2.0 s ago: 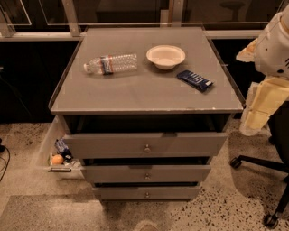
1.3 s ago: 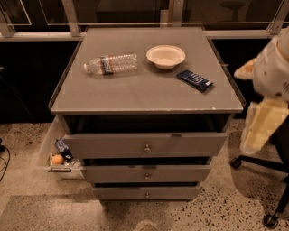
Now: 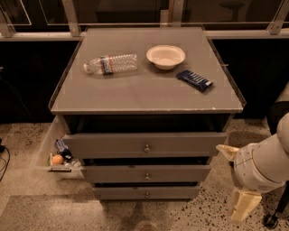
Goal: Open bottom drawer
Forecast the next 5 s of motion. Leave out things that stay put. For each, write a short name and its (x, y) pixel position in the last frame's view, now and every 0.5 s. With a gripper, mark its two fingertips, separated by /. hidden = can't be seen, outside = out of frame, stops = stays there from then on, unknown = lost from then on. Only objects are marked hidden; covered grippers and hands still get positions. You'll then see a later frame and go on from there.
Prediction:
robot gripper: (217, 147)/(235, 220) (215, 151)/(231, 221) (209, 162)/(220, 223) (206, 168)/(213, 222) (205, 171)/(211, 223) (203, 175)/(209, 225) (200, 179)/(204, 225) (193, 184)/(197, 228) (187, 189)/(190, 229) (181, 189)/(184, 229) (174, 189)/(179, 228)

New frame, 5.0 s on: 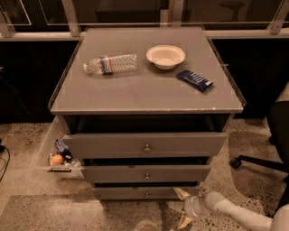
gray wooden drawer with knob: (146, 181) (146, 181) (146, 181) (146, 181) (146, 181) (146, 184) (146, 186) (146, 187) (146, 189) stops
robot gripper: (174, 189)/(179, 228) (172, 184)/(176, 221) (173, 182)/(174, 215) (174, 183)/(173, 212) (174, 183)/(172, 207) (171, 184)/(170, 201) (170, 188)/(170, 201) (170, 189)/(170, 202) (171, 190)/(171, 204) stops

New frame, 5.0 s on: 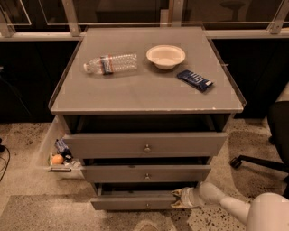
gray wooden drawer with knob: (146, 190) (146, 190) (146, 190) (146, 191) (146, 194) (146, 195) (146, 197) (146, 198) (146, 200) (146, 202) (146, 204)
robot gripper: (172, 192)/(171, 206) (172, 192)/(172, 207) (172, 191)/(172, 209) (172, 192)/(173, 210) (174, 197)/(174, 211) (175, 199)/(175, 212) (176, 201)/(176, 214) (176, 201)/(176, 215) (176, 204)/(177, 218) (177, 207)/(178, 221) (178, 210)/(178, 225)

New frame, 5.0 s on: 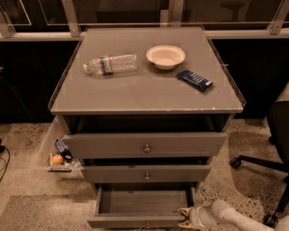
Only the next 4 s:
gray wooden drawer with knob: (146, 204) (146, 205) (146, 205) (146, 207) (146, 209) (146, 210) stops
robot gripper: (178, 210)/(178, 225) (178, 210)/(179, 225) (178, 211)/(179, 226) (179, 214)/(180, 228) (181, 217)/(181, 229) (181, 218)/(182, 229) stops

